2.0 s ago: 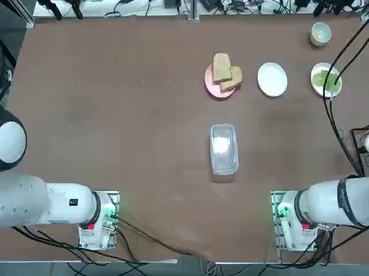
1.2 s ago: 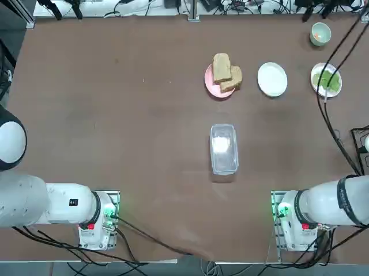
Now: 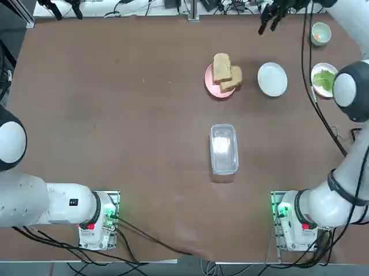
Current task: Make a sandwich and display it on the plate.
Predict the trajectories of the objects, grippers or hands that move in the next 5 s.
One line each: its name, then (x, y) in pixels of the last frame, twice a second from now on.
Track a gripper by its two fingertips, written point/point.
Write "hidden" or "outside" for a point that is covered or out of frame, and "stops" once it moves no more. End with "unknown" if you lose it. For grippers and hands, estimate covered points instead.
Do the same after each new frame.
right gripper: (260, 33)/(272, 30) (240, 44)/(250, 41) (230, 49)/(238, 48) (225, 51)/(233, 50) (222, 52)/(230, 53) (222, 54)/(229, 54) (221, 55)/(229, 55) (221, 56)/(228, 55) (221, 57)/(226, 56) (221, 57)/(224, 56) (222, 52)/(225, 51)

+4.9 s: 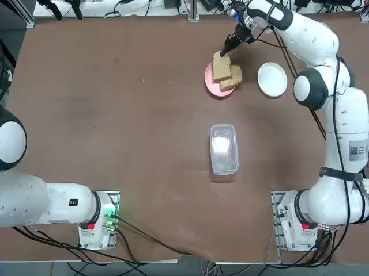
slice of bread: (222, 66) (225, 56) (237, 45) (258, 41) (278, 33) (279, 38) (276, 50) (274, 58) (270, 63) (272, 70) (274, 68)
right gripper: (221, 55)/(225, 54) (224, 43)/(227, 41) (235, 31)/(238, 30) (257, 26)/(260, 25) (278, 18)/(281, 17) (282, 23)/(285, 23) (281, 37)/(284, 38) (280, 46)/(283, 47) (277, 52)/(280, 53) (278, 58)/(281, 60) (280, 57)/(283, 59)

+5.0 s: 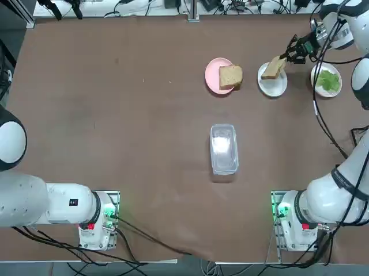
slice of bread: (274, 68) (272, 68) (271, 70) (271, 71) (273, 73) (272, 78) stops
right gripper: (280, 57)/(283, 59) (278, 57)/(281, 60) (278, 59)/(281, 61) (278, 60)/(282, 63) (279, 55)/(286, 67) (284, 47)/(291, 61) (292, 40)/(302, 52) (298, 34)/(308, 41) (302, 33)/(314, 32) (305, 38)/(315, 32) (308, 44)/(314, 38)

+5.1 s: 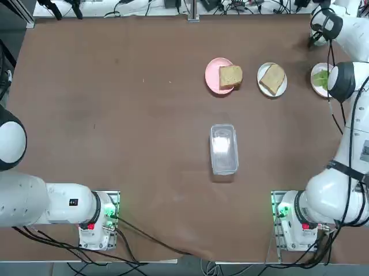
pale green cup: (321, 34) (321, 35) (309, 39) (298, 44) (288, 50) (281, 58) (275, 64) stops
right gripper: (309, 45)/(314, 40) (312, 43)/(314, 41) (300, 44)/(303, 43) (289, 45)/(291, 44) (280, 49)/(282, 47) (274, 54)/(276, 53) (270, 59)/(272, 57) (271, 59)/(273, 57) (271, 58)/(273, 56) (274, 57)/(275, 56) (276, 55)/(277, 54)

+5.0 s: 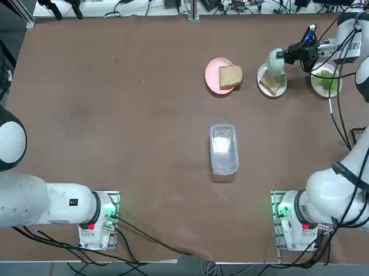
pale green cup: (275, 62) (276, 64) (276, 65) (276, 66) (276, 64) (280, 60) (290, 52) (304, 40) (319, 29) (326, 30) (323, 37)
right gripper: (276, 55)/(277, 54) (278, 57)/(278, 56) (279, 58)/(279, 57) (279, 58)/(280, 57) (280, 56)/(281, 55) (283, 52)/(284, 51) (290, 47)/(292, 46) (299, 40)/(300, 39) (310, 36)/(311, 34) (314, 40)/(317, 38) (314, 45)/(316, 43)

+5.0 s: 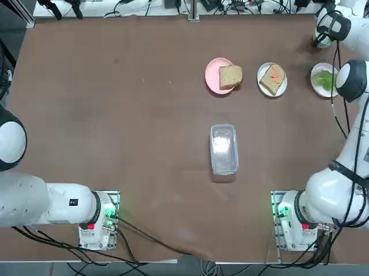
green lettuce leaf: (326, 81) (326, 81) (326, 81) (326, 81) (326, 81) (326, 81) (327, 80) (328, 79) (327, 73) (319, 60) (310, 47)
right gripper: (314, 45)/(316, 43) (317, 43)/(320, 39) (325, 38)/(329, 33) (327, 56)/(332, 49) (325, 75)/(330, 67) (327, 86)/(332, 78) (326, 90)/(330, 84) (329, 88)/(331, 86) (330, 80)/(332, 79) (321, 66)/(323, 64) (312, 52)/(314, 50)

